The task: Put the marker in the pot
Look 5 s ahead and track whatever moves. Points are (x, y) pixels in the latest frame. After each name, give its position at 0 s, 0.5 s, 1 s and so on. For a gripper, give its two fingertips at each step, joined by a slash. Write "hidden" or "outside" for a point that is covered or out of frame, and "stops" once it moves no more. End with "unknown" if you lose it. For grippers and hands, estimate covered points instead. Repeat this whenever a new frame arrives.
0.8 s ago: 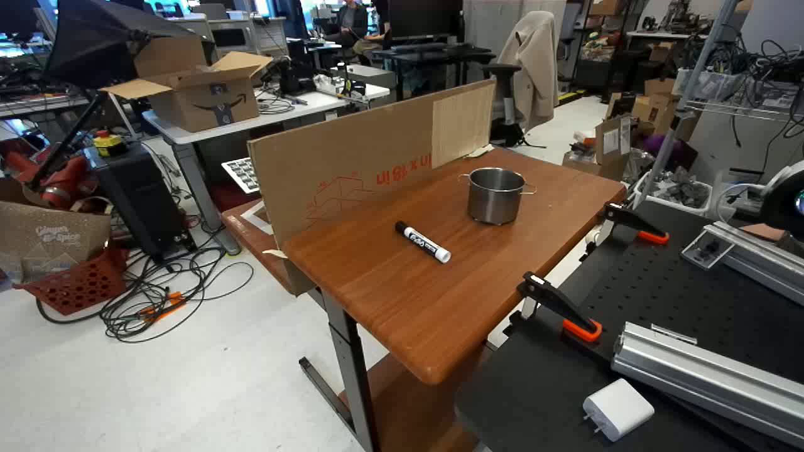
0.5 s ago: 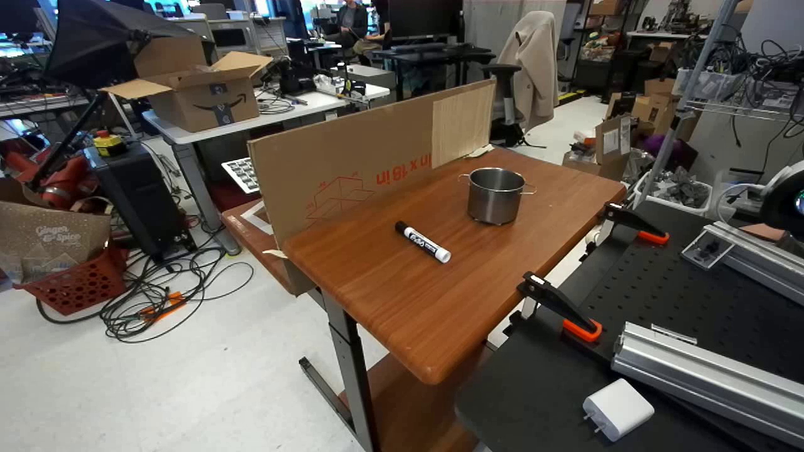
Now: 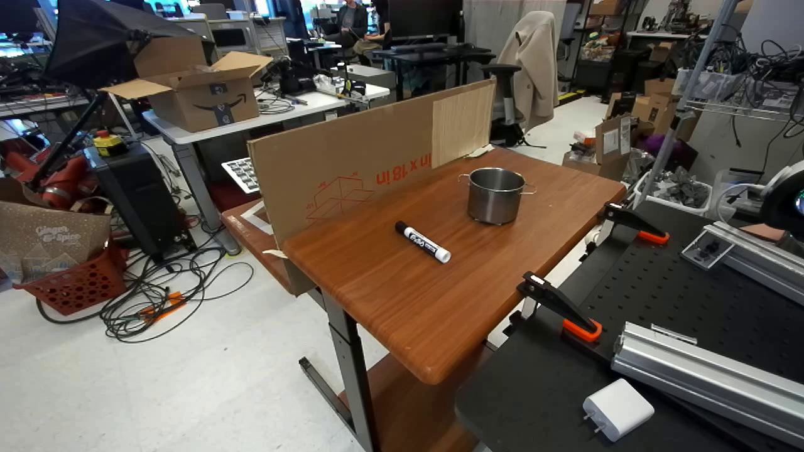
gripper: outside outside outside outside (500, 11)/outside (457, 93)/(414, 94) (435, 146)/(389, 154) (439, 177)/(394, 192) (441, 193)/(399, 212) (432, 209)/(392, 230) (424, 222)/(397, 237)

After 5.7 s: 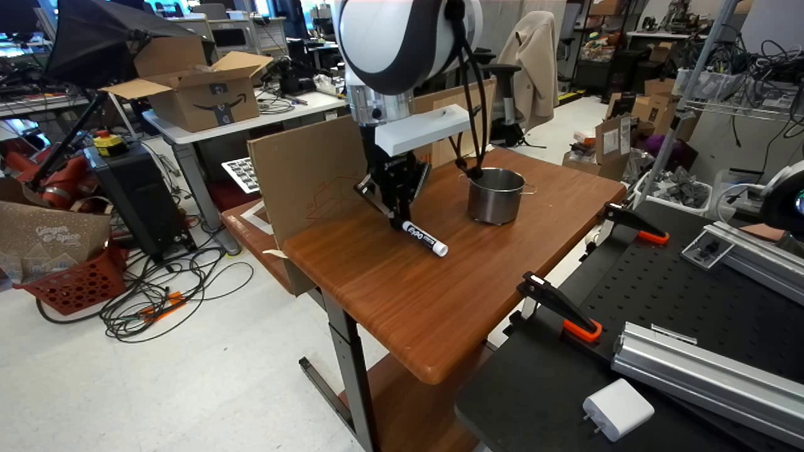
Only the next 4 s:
black and white Expo marker: (420, 235) (417, 191) (415, 146) (446, 144) (466, 151) (472, 161) (480, 172) (485, 179) (489, 182)
gripper: (405, 222)/(397, 227) (384, 174)/(375, 177) (395, 124)/(386, 126) (438, 125)/(431, 127) (452, 130)/(445, 132) (459, 142)/(452, 145) (466, 158)/(459, 161) (472, 155)/(454, 163) (477, 142)/(443, 156)

